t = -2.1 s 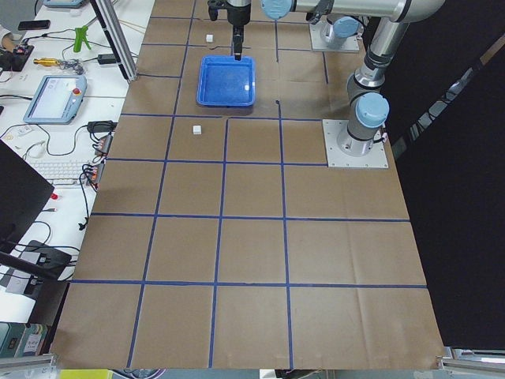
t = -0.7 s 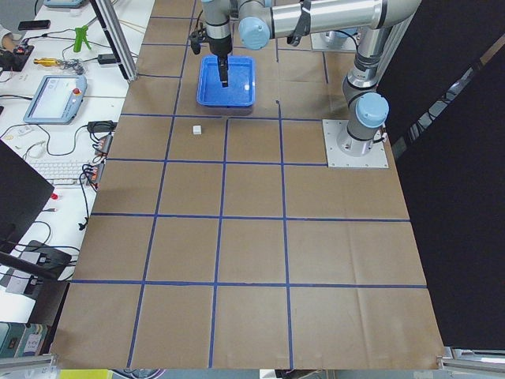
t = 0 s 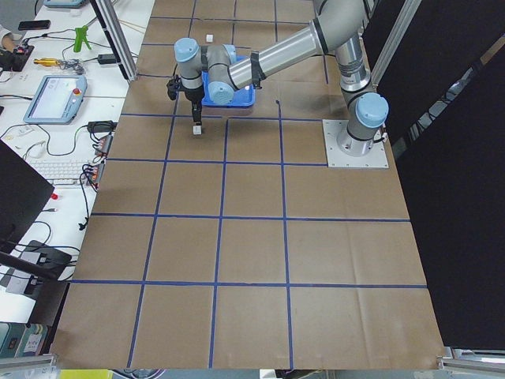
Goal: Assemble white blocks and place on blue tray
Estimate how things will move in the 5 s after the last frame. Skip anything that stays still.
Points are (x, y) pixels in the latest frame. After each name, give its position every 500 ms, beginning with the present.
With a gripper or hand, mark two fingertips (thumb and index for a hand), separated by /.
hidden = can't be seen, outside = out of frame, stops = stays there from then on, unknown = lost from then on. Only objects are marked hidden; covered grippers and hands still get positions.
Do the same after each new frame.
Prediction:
white block: (197, 130) (197, 130) (197, 128) (197, 121) (209, 96) (221, 84) (230, 82) stops
robot's left gripper: (200, 123)/(200, 108) (198, 136)/(199, 122) (198, 136)/(199, 128) (197, 127)/(198, 122) (207, 101)/(213, 97) (220, 87)/(227, 86) (229, 85)/(236, 85) (229, 87)/(236, 87) (224, 81)/(239, 80) (223, 63)/(242, 60) (231, 52)/(251, 45)
robot's right gripper: outside outside outside (222, 7)/(205, 6) (219, 24)/(203, 24) (219, 33)/(204, 34) (219, 37)/(204, 37) (218, 38)/(203, 38) (219, 40)/(204, 40) (216, 42)/(208, 42) (213, 38)/(207, 38)

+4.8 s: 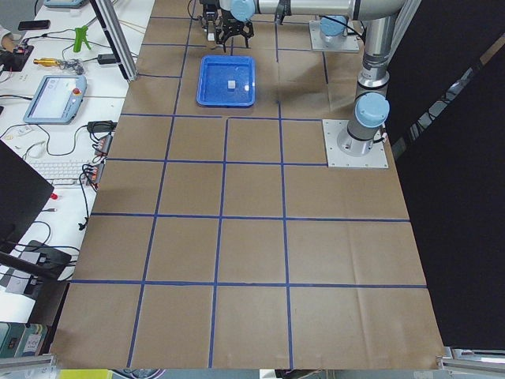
white block: (211, 36) (210, 33) (212, 35) (217, 50) (222, 63) (227, 75) (229, 78) stops
robot's left gripper: (227, 53)/(247, 48) (236, 55)/(255, 45) (230, 59)/(237, 44) (232, 60)/(230, 45) stops
robot's right gripper: (214, 40)/(208, 40) (212, 34)/(206, 33) (216, 38)/(209, 38) (222, 55)/(215, 54) (230, 70)/(223, 70) (232, 80)/(225, 80) (232, 82)/(225, 81) stops

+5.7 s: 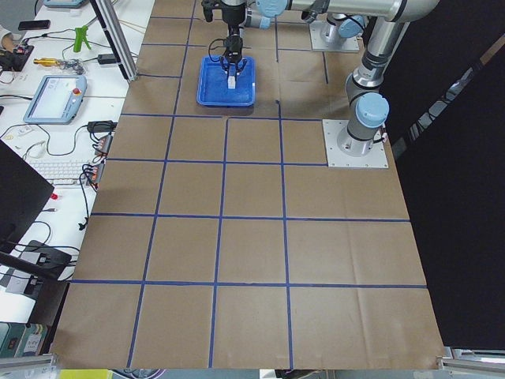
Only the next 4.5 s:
human hand: outside outside outside outside outside (11, 135)/(16, 145) (7, 138)/(14, 138) stops
robot's right gripper: (235, 84)/(228, 83) (235, 84)/(228, 83) (235, 84)/(228, 83) (236, 83)/(227, 83) (236, 82)/(225, 81) (236, 72)/(219, 70) (236, 49)/(221, 45) (234, 19)/(226, 10) outside outside

